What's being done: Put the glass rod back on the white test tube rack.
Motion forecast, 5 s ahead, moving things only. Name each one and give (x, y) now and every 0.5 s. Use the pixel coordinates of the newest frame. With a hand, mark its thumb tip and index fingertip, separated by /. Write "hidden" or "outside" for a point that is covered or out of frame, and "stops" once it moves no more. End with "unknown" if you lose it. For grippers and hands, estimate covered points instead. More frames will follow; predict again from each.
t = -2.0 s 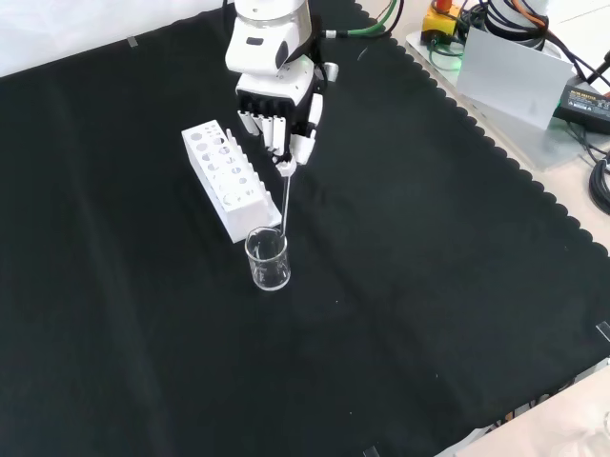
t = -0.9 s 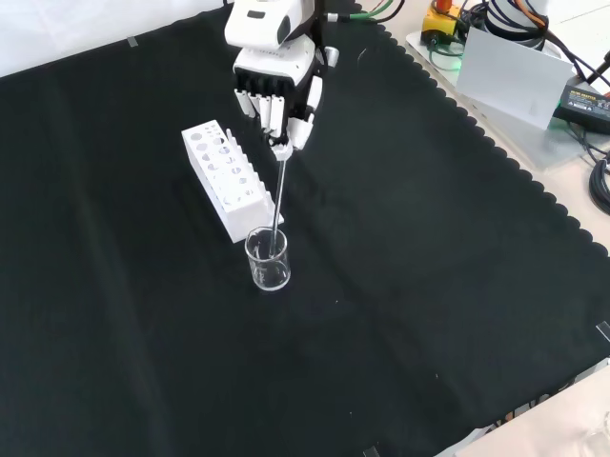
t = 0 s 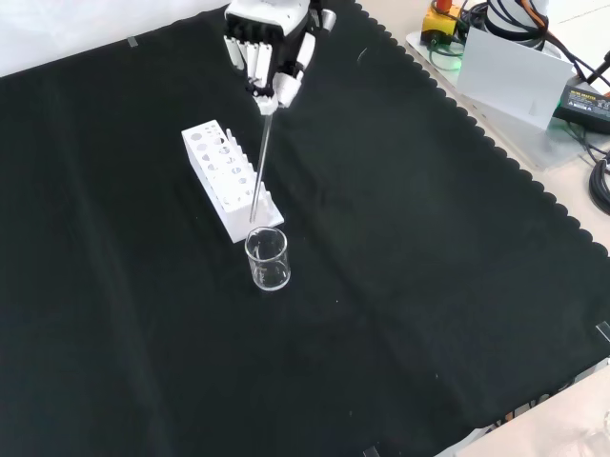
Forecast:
glass rod: (262, 156) (248, 130) (241, 112) (237, 98) (233, 86) (233, 89) (231, 93) (228, 96) (226, 97) (225, 98) (221, 97)
white five-fingered robot hand: (283, 101)/(266, 109) (269, 77)/(251, 83) (262, 62)/(243, 67) (256, 51)/(237, 54) (252, 41)/(233, 44) (250, 45)/(232, 48) (247, 50)/(229, 52) (244, 53)/(225, 55) (242, 53)/(223, 56) (239, 54)/(221, 57) (235, 54)/(217, 56)

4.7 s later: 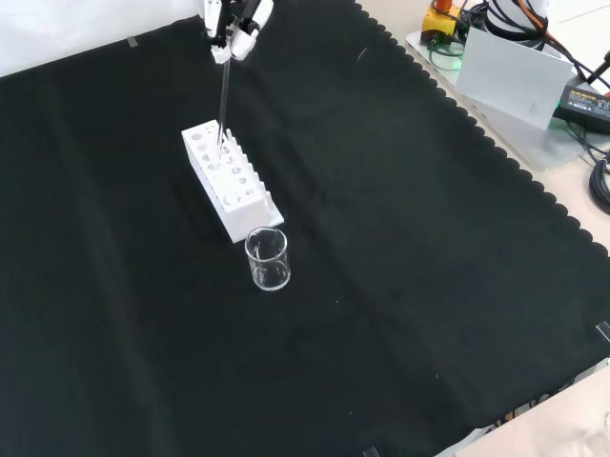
glass rod: (224, 98) (219, 97) (216, 97) (217, 102) (216, 112) (214, 124) (213, 135) (211, 140) (210, 144) (210, 149) (210, 152)
white five-fingered robot hand: (238, 54)/(220, 57) (233, 53)/(214, 56) (230, 53)/(211, 56) (230, 58)/(211, 61) (228, 69)/(210, 72) (225, 80)/(207, 85) (221, 92)/(205, 97) (218, 97)/(202, 104) (216, 101)/(200, 108) (215, 106)/(199, 113) (214, 109)/(199, 118)

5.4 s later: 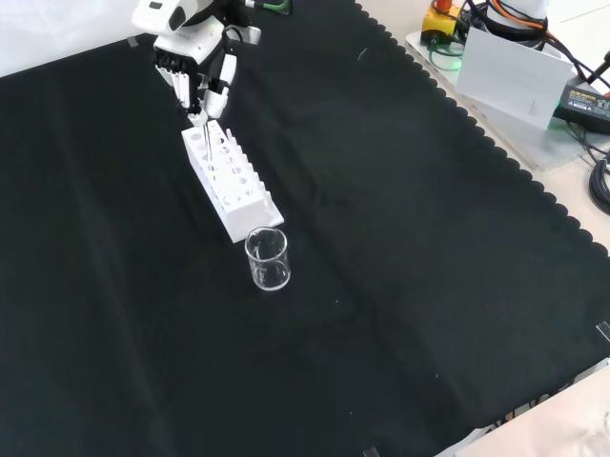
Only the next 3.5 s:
white five-fingered robot hand: (213, 112)/(197, 121) (211, 113)/(196, 122) (210, 110)/(195, 119) (213, 106)/(198, 115) (216, 105)/(194, 116) (217, 104)/(185, 118) (216, 97)/(182, 111) (217, 89)/(182, 100)

